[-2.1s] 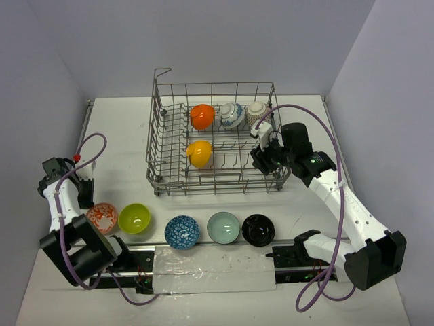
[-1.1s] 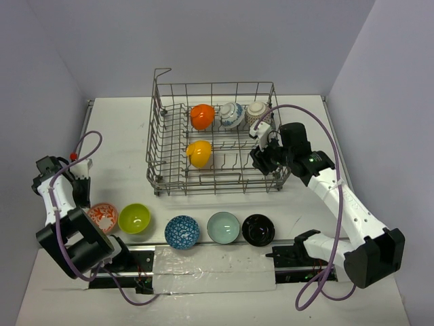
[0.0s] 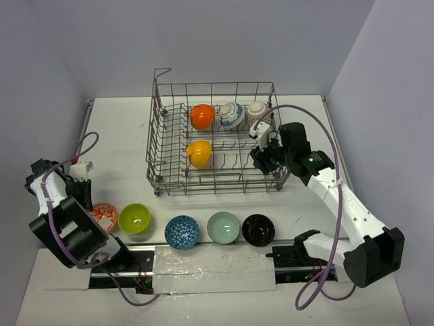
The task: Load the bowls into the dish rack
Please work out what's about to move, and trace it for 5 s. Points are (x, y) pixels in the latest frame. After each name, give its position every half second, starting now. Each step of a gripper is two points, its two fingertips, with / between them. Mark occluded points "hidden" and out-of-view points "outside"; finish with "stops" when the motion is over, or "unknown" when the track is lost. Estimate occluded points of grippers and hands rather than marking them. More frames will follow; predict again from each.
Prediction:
orange floral patterned bowl: (102, 218) (102, 218) (104, 214) (104, 212) (101, 203) (101, 195) (102, 188) (97, 171) (96, 152) (110, 131) (135, 114)
robot's left gripper: (89, 210)/(93, 210) (90, 212)/(93, 212) (90, 212)/(92, 212) (89, 211)/(90, 211) (86, 202)/(87, 202) (86, 196)/(86, 196) (87, 190)/(87, 190) (80, 173)/(81, 173) (76, 154)/(77, 154) (94, 127)/(95, 127) (120, 111)/(121, 111)

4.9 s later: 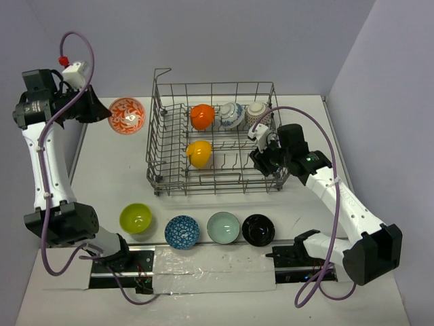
orange floral patterned bowl: (126, 115) (158, 113) (189, 122) (203, 130) (211, 136) stops
robot's left gripper: (111, 113)/(111, 113) (145, 108)/(145, 108) (178, 115)/(178, 115) (193, 122)/(193, 122) (202, 126)/(202, 126) stops
robot's right gripper: (254, 167)/(262, 157) (254, 167)/(262, 157) (252, 168)/(260, 158) (241, 154)/(244, 142) (223, 155)/(223, 144) (218, 158)/(217, 147) (218, 159)/(217, 149) (217, 159)/(217, 153) (217, 160)/(216, 151) (213, 156)/(213, 153) (213, 155)/(213, 152)

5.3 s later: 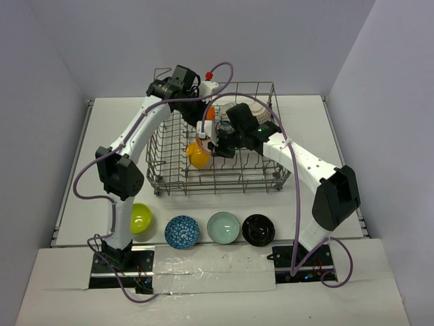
orange floral patterned bowl: (212, 139) (213, 140) (216, 140) (220, 139) (222, 138) (223, 137) (226, 137) (228, 137) stops
robot's left gripper: (205, 127)/(206, 127) (210, 130)/(210, 130) (211, 132)/(215, 135) (206, 128)/(212, 132) (181, 105)/(192, 110) (137, 105)/(151, 108) (112, 115)/(128, 116) (111, 126)/(126, 126) (106, 127)/(122, 127) stops
robot's right gripper: (213, 154)/(213, 152) (213, 155)/(213, 154) (216, 154)/(216, 153) (217, 150)/(217, 149) (216, 147)/(217, 146) (220, 147)/(220, 146) (234, 132)/(235, 131) (231, 128)/(231, 128) (232, 131)/(233, 132) stops

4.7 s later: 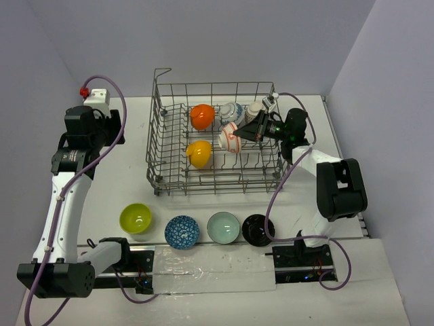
orange floral patterned bowl: (231, 138) (231, 139) (231, 138) (231, 137) (230, 138) (229, 141) (229, 143) (230, 143) (231, 144) (232, 149) (232, 150)
robot's right gripper: (234, 132)/(234, 132) (234, 134)/(234, 134) (234, 133)/(234, 133) (234, 132)/(234, 132) (232, 133)/(232, 133) (232, 136)/(232, 136) (232, 140)/(233, 140) (234, 140)/(234, 141) (236, 141)/(236, 141) (238, 142)/(240, 143) (238, 141)/(241, 143)

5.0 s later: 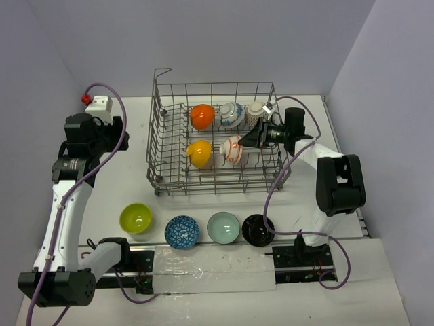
robot's left gripper: (113, 135)/(128, 135) (113, 134)/(128, 134) (113, 134)/(128, 135) (109, 146)/(125, 149) (113, 181)/(127, 188) (117, 194)/(130, 202) (121, 198)/(132, 206) (121, 199)/(132, 207) (124, 202)/(133, 209) (126, 203)/(133, 208) (128, 205)/(134, 210)
robot's right gripper: (238, 141)/(241, 143) (240, 141)/(245, 143) (246, 136)/(253, 136) (253, 133)/(260, 127) (255, 142)/(262, 134) stops

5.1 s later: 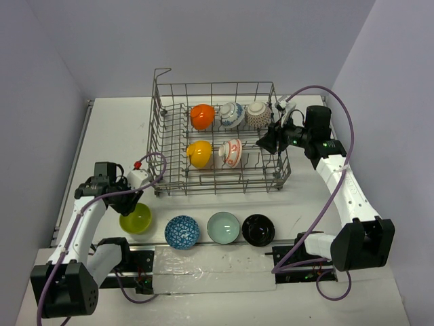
lime green bowl: (135, 218) (135, 218) (137, 216) (140, 214) (140, 210) (139, 209) (137, 207) (133, 201) (129, 186) (124, 157) (135, 133)
robot's left gripper: (128, 205)/(134, 210) (129, 205)/(133, 209) (130, 205)/(132, 207) (130, 205)/(131, 206) (130, 200)/(130, 200) (129, 199)/(130, 200) (127, 197)/(128, 197) (122, 189)/(123, 189) (118, 177)/(118, 178) (109, 152)/(110, 153) (113, 119)/(113, 119)

